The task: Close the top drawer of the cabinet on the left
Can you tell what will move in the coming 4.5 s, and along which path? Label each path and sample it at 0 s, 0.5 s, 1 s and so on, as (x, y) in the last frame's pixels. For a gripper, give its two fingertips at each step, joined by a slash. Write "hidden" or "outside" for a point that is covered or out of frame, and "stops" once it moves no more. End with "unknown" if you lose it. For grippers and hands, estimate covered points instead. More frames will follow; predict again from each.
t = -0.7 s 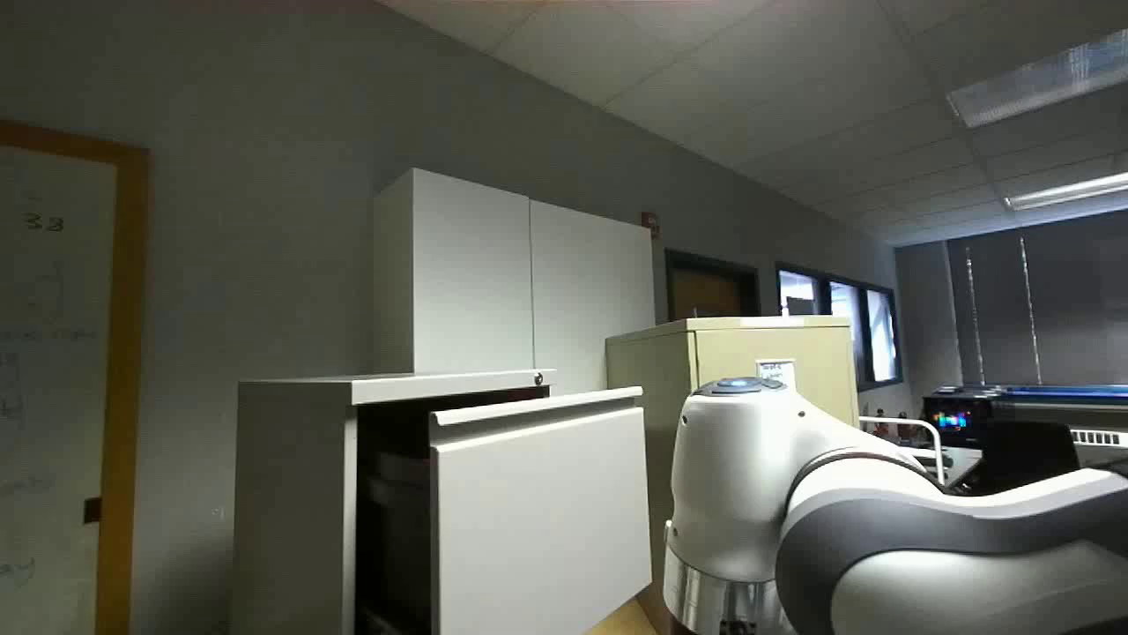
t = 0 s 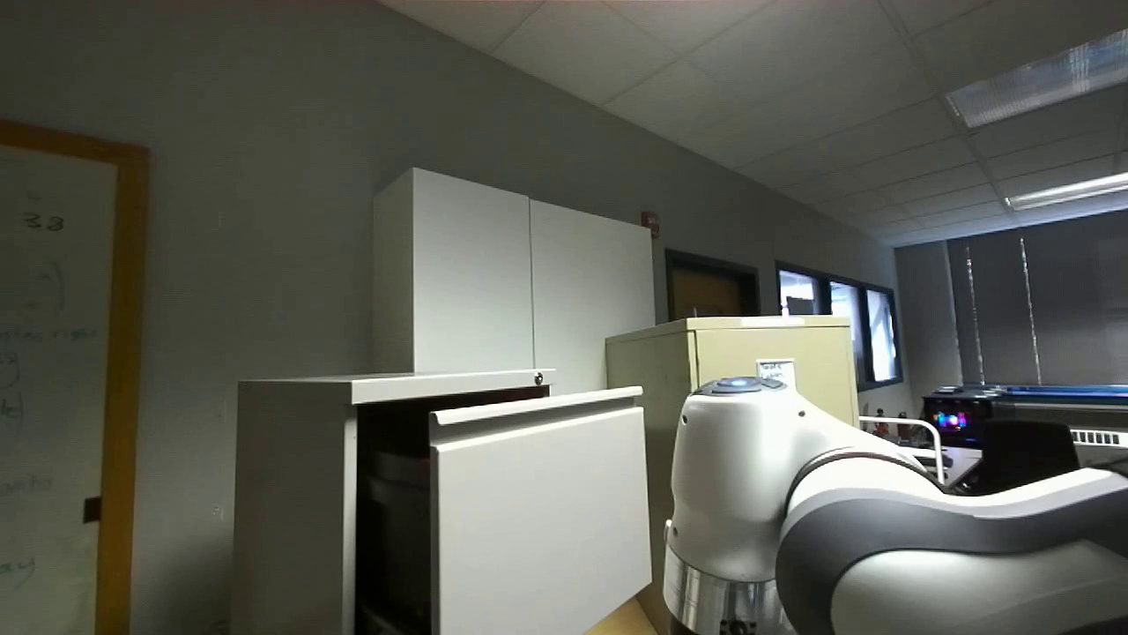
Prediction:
light gray cabinet drawer: (516, 517) (516, 517) (516, 517) (516, 517) (514, 516) (504, 514) (487, 512) (470, 509) (460, 505) (455, 503)
gripper: outside outside (623, 608)/outside (521, 482)/(501, 491) (490, 411)/(489, 412) (477, 409)/(477, 409) (450, 433)/(449, 433) (425, 434)/(424, 434) (407, 428)/(407, 428) (403, 424)/(402, 424)

